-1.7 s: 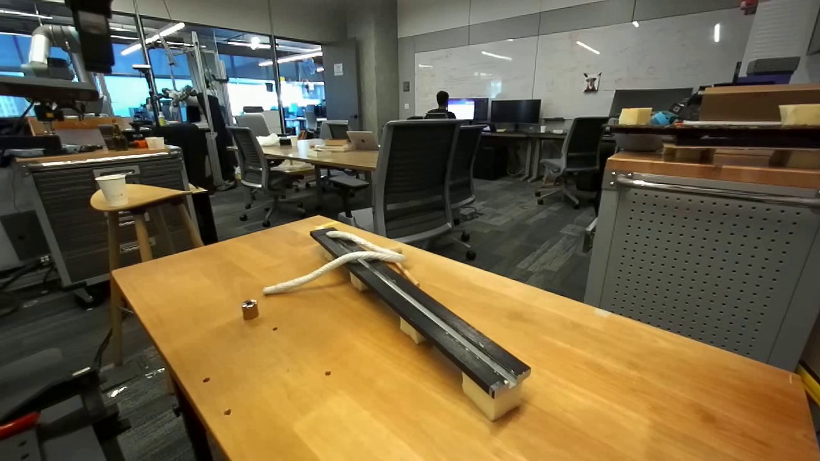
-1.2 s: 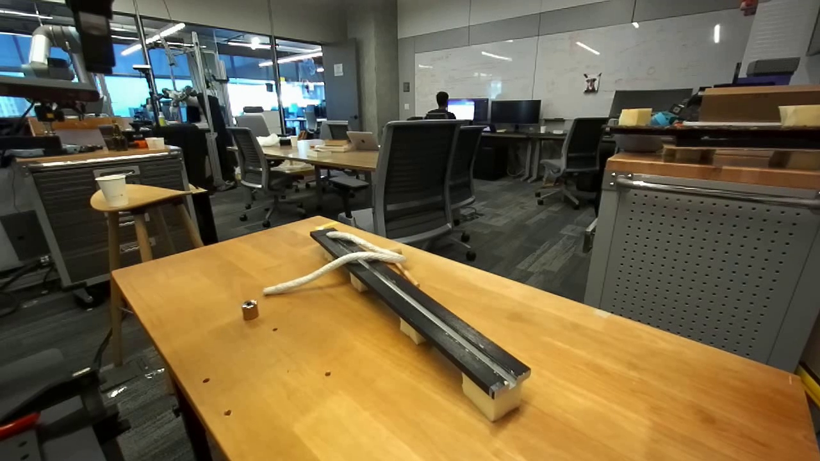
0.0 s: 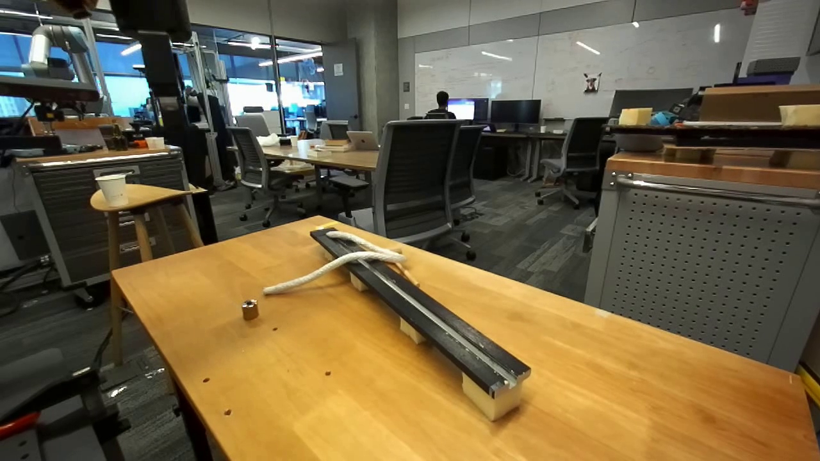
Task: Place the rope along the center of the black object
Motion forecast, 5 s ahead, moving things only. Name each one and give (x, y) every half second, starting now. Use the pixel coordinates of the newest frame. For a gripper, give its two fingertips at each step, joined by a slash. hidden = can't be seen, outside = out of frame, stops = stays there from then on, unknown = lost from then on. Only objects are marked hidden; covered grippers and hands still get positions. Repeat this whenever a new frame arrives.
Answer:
gripper: (178, 130)/(182, 132) (228, 185)/(230, 181) (267, 206)/(266, 197) (287, 225)/(286, 213) (290, 252)/(289, 239) (277, 274)/(277, 261) (271, 282)/(272, 268) (280, 283)/(280, 267) (294, 286)/(294, 271) (297, 291)/(296, 281) (301, 272)/(300, 271)

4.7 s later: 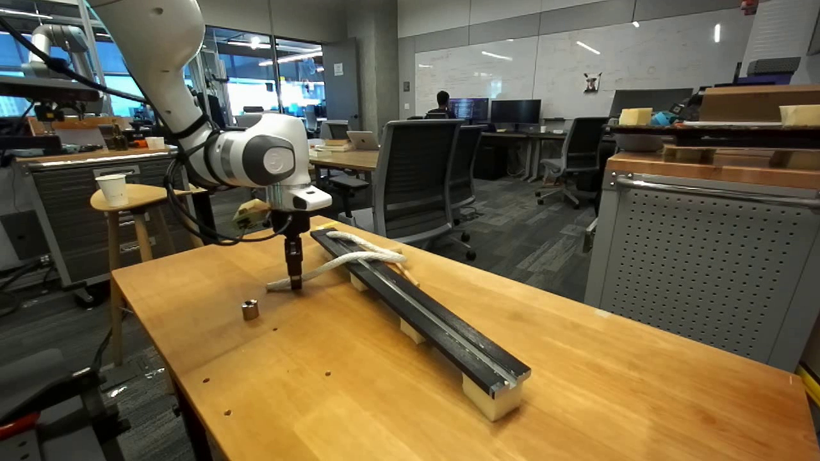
white rope: (345, 259) (347, 252) (356, 242) (373, 232) (381, 226) (386, 214) (364, 228) (353, 232) stops
gripper: (297, 288)/(297, 281) (303, 263)/(302, 262) (324, 243)/(322, 243) (360, 216)/(357, 216) (385, 201)/(381, 202) (410, 187)/(405, 188) (377, 211)/(372, 211) (333, 225)/(328, 224) (374, 220)/(368, 219) (371, 235)/(364, 234) (369, 230)/(362, 229)

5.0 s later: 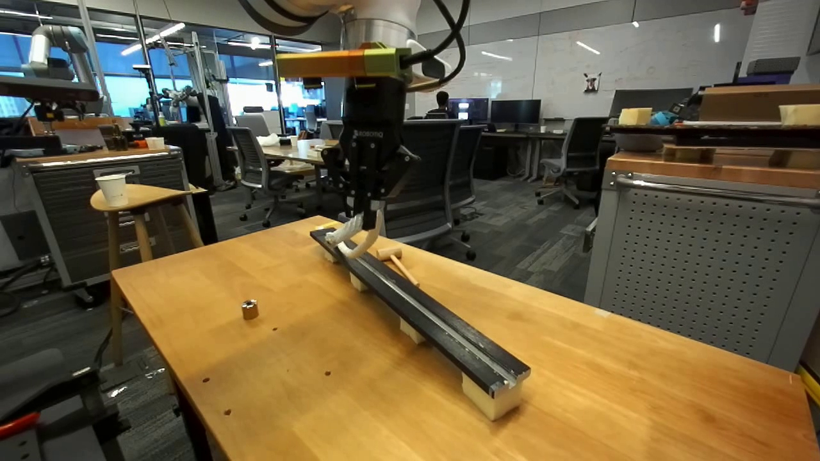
white rope: (355, 234) (355, 235) (355, 239) (363, 255) (402, 257) (413, 267) (424, 277) (429, 290) (435, 304) (439, 316) (439, 316)
long black grooved rail on blocks: (419, 315) (419, 315) (419, 315) (419, 315) (420, 315) (422, 316) (423, 318) (430, 323) (437, 328) (443, 333) (443, 333)
gripper: (369, 230)/(362, 229) (369, 230)/(362, 229) (370, 236)/(362, 235) (384, 257)/(375, 257) (445, 273)/(437, 274) (482, 289)/(475, 292) (487, 305)/(481, 308) (492, 318)/(486, 322) (510, 337)/(503, 342) (541, 344)/(508, 369) (565, 321)/(511, 362)

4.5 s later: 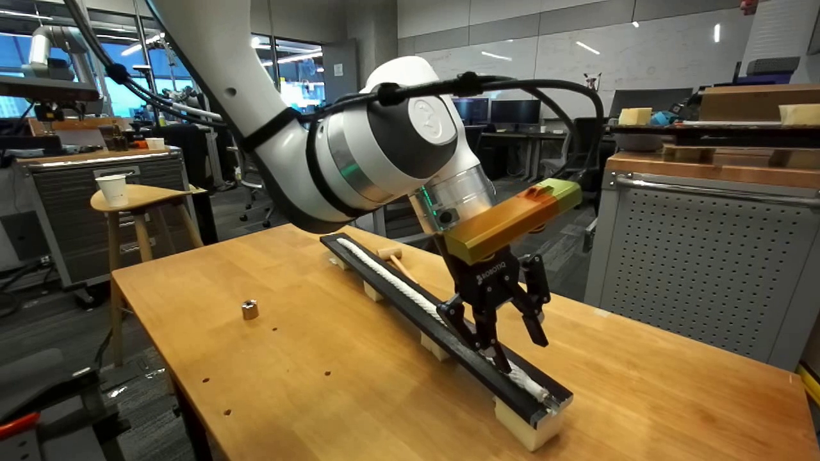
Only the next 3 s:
gripper: (539, 345)/(508, 369) (563, 322)/(510, 363) (594, 303)/(529, 339) (601, 284)/(518, 307) (573, 287)/(487, 291) (544, 269)/(468, 265) (524, 264)/(458, 256)

